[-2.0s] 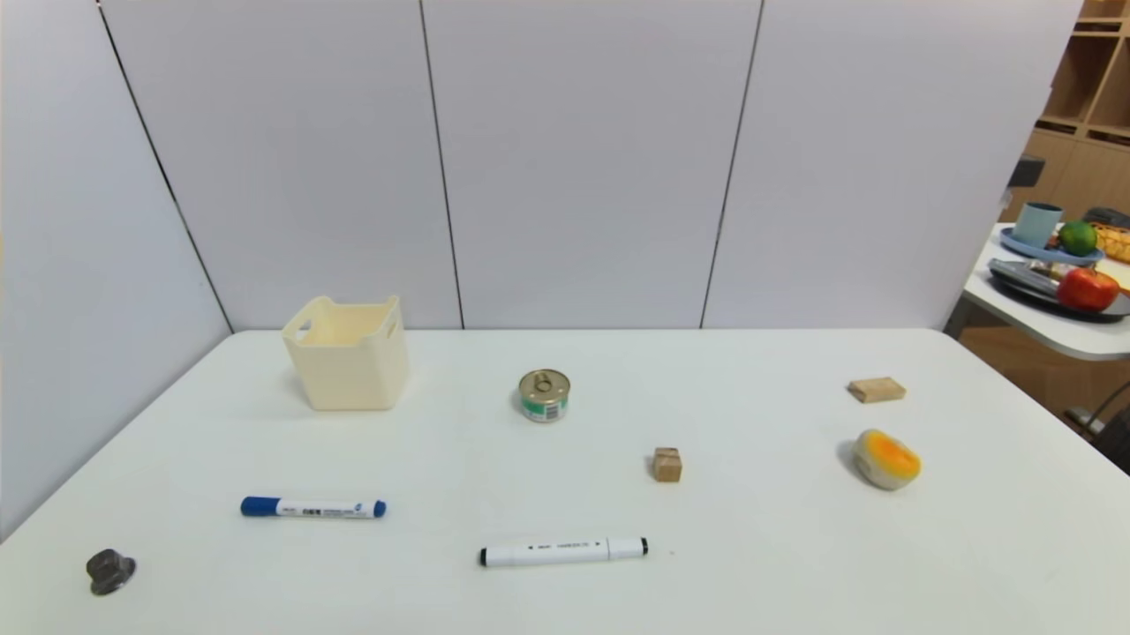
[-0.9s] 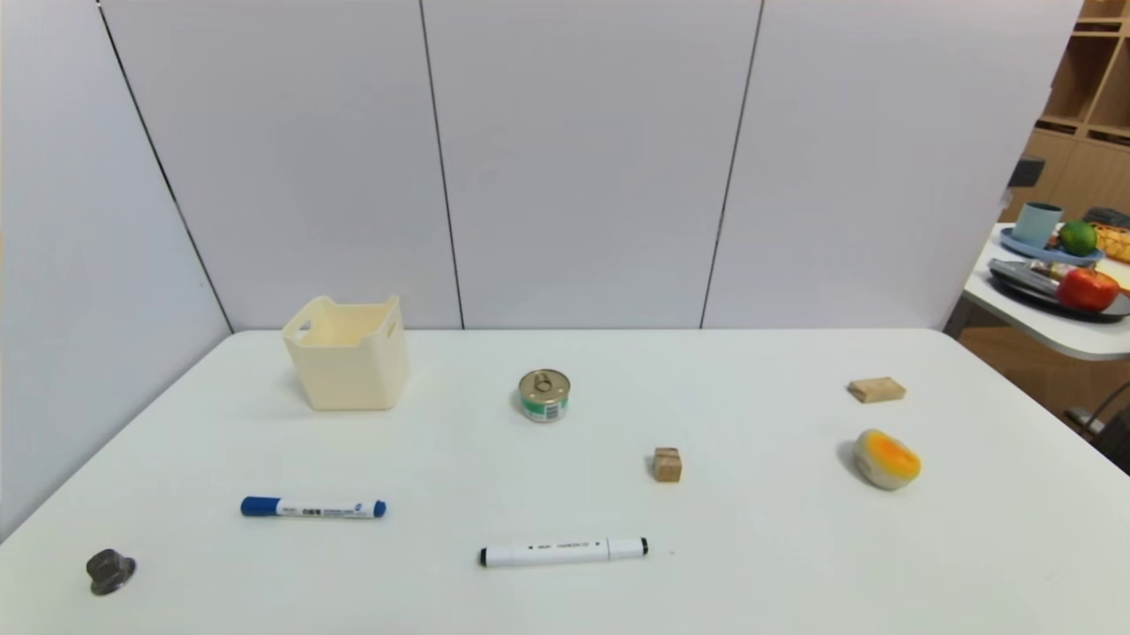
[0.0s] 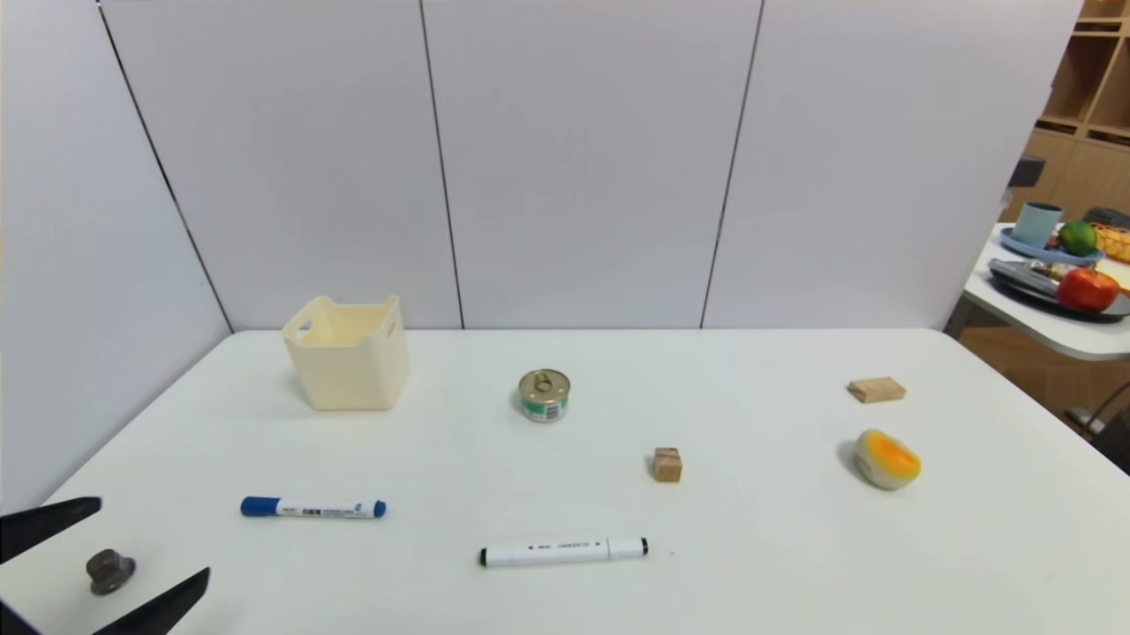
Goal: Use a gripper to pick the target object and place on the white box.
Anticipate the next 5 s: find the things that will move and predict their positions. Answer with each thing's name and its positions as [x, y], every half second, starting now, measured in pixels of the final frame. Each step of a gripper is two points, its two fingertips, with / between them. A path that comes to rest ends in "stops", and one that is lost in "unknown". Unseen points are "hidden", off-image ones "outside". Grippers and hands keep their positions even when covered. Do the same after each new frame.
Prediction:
small wooden cube: [666, 464] [666, 464] [666, 464] [666, 464] [666, 464] hidden hidden hidden [666, 464] [632, 439] [575, 399]
robot's left gripper: [75, 497]/[182, 564] [331, 416]/[396, 498] [515, 405]/[571, 491] [611, 400]/[670, 485] [661, 404]/[719, 486] [675, 392]/[728, 465] [654, 395]/[701, 462] [648, 411]/[694, 478] [648, 413]/[693, 479] [660, 431]/[680, 459] [658, 435]/[669, 451]

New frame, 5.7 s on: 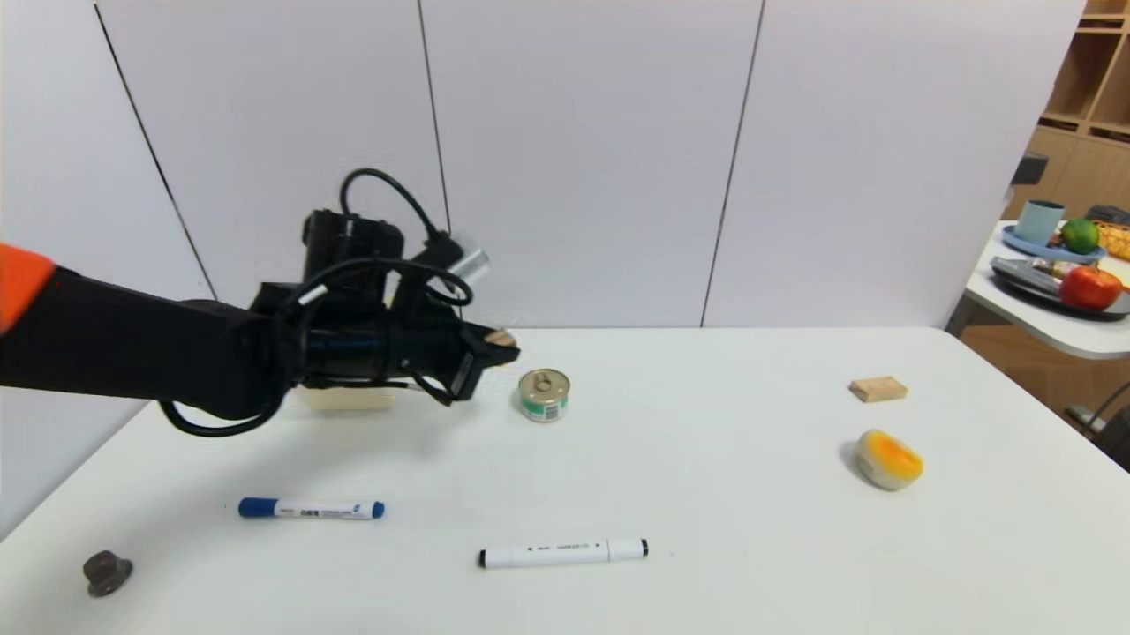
small wooden cube: [500, 344] [416, 311] [345, 285] [350, 304] [353, 309] hidden hidden hidden hidden hidden hidden
robot's left gripper: [509, 332]/[520, 343] [387, 281]/[400, 289] [341, 271]/[354, 278] [347, 291]/[360, 297] [349, 297]/[362, 302] [345, 299]/[371, 308] [328, 280]/[373, 296] [265, 231]/[328, 255] [156, 275]/[244, 318] [56, 442]/[159, 523] [6, 570]/outside

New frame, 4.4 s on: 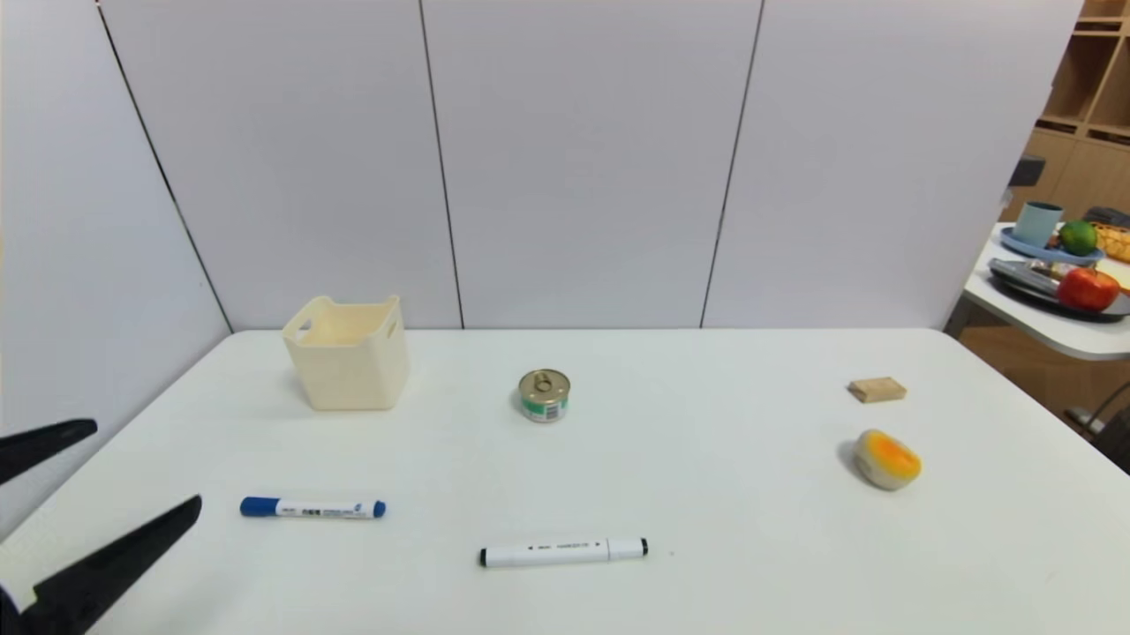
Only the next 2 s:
robot's left gripper: [71, 402]/[172, 474] [6, 557]/outside outside outside outside

